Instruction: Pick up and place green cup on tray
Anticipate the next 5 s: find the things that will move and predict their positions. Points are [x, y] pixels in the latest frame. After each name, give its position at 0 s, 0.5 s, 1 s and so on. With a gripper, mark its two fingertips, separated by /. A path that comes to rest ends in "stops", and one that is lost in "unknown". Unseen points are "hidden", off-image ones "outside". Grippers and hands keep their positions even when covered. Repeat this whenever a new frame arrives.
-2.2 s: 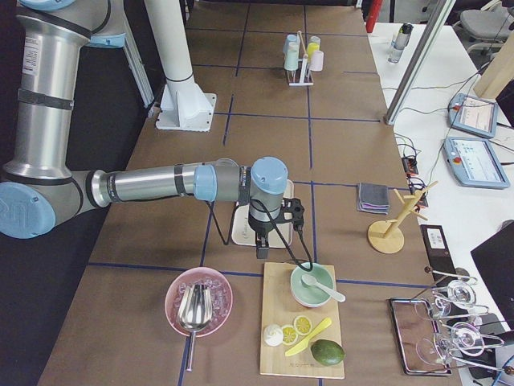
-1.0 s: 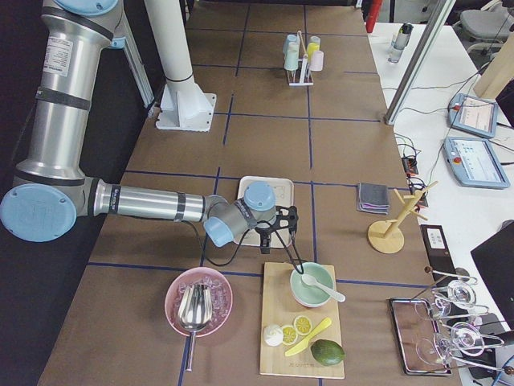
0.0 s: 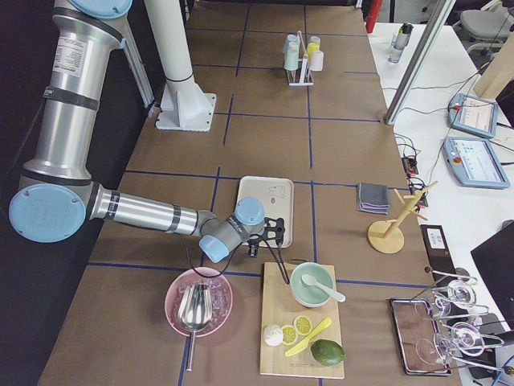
cream rectangular tray: [263, 211] [264, 210] [264, 209] [267, 201] [278, 170] [289, 139] [292, 120] [285, 118] [277, 116] [272, 115] [272, 116]
robot's right gripper: [256, 237]/[255, 253] [254, 241]/[252, 254] [253, 246]/[253, 250] [255, 237]/[255, 238] [264, 211]/[264, 212] [280, 171]/[279, 172] [281, 139]/[281, 140] [268, 131]/[268, 132] [264, 134]/[264, 135] stops

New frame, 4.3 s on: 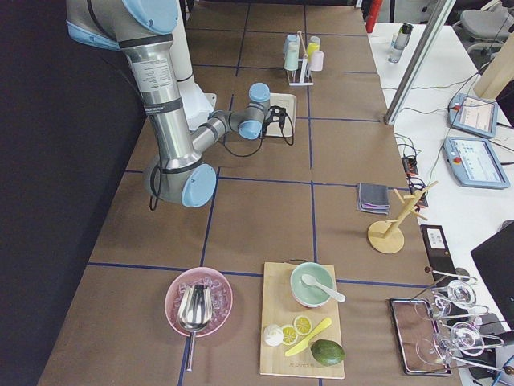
robot's left gripper: outside/[280, 0] outside/[280, 0] outside/[280, 0] outside/[280, 0] outside/[280, 0] outside/[281, 0] outside outside outside outside [326, 1]/[314, 10]
robot's right gripper: [264, 136]/[264, 137] [263, 138]/[263, 139] [265, 134]/[264, 140] [274, 131]/[272, 147] [280, 150]/[284, 167] [272, 193]/[281, 213] [245, 237]/[251, 264] [240, 247]/[242, 275] [244, 242]/[245, 271] [247, 240]/[250, 268] [249, 239]/[252, 267]

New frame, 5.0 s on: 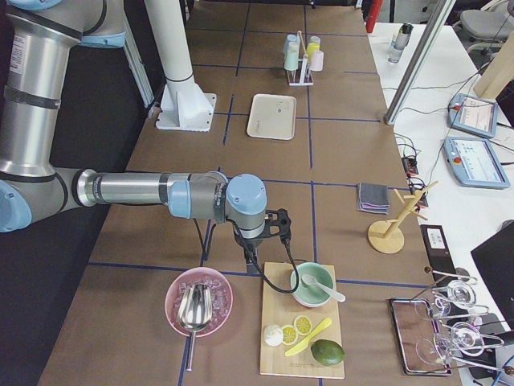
robot's left gripper: [326, 1]/[313, 11] [316, 11]/[300, 22] [304, 25]/[288, 32] [299, 35]/[285, 36] [295, 45]/[283, 41] [294, 51]/[283, 46] [295, 57]/[283, 52] [298, 63]/[286, 59] [299, 65]/[287, 61] stops

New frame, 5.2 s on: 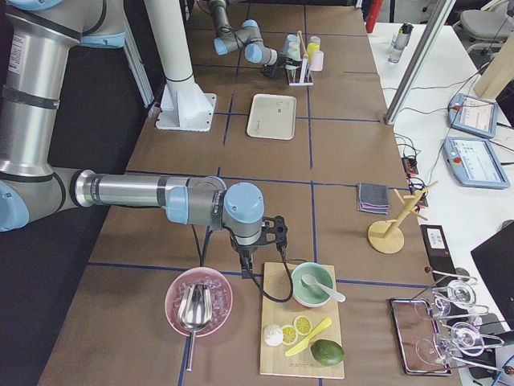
light green cup: [293, 56] [293, 48] [292, 39] [291, 35] [289, 35] [288, 35] [289, 47] [290, 59] [290, 71] [289, 82] [288, 93]
robot's left gripper: [299, 65]/[290, 62] [300, 61]/[292, 59] [299, 50]/[291, 48] [299, 37]/[290, 37] [297, 31]/[287, 37] [294, 35]/[284, 45] [293, 42]/[285, 51] [298, 58]/[291, 65] [295, 75]/[288, 82] [293, 89]/[286, 96] [293, 97]/[286, 104]

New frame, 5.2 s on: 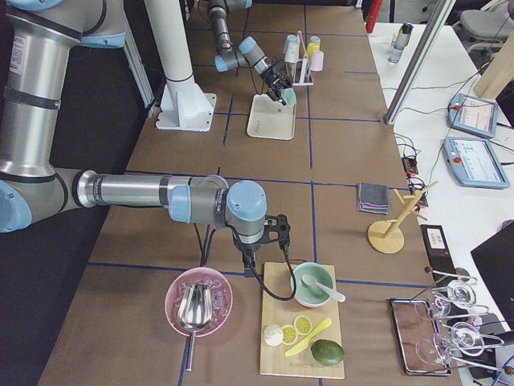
light green cup: [288, 96] [286, 100] [284, 104] [283, 104] [281, 104] [280, 104] stops
robot's left gripper: [293, 99]/[286, 106] [293, 105]/[285, 112] [290, 107]/[281, 114] [287, 108]/[277, 114] [287, 107]/[277, 113] [287, 106]/[276, 113] [287, 106]/[276, 113] [287, 105]/[276, 113] [290, 99]/[276, 107] [292, 90]/[279, 96] [299, 76]/[285, 82]

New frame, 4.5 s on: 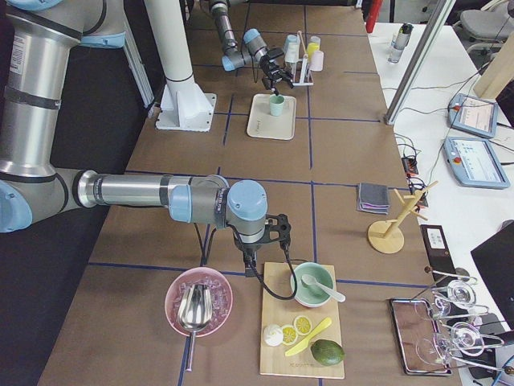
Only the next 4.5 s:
robot's left gripper: [292, 90]/[278, 97] [299, 77]/[285, 84] [302, 53]/[286, 61] [308, 25]/[293, 35] [313, 13]/[299, 22] outside/[304, 1] outside outside outside outside

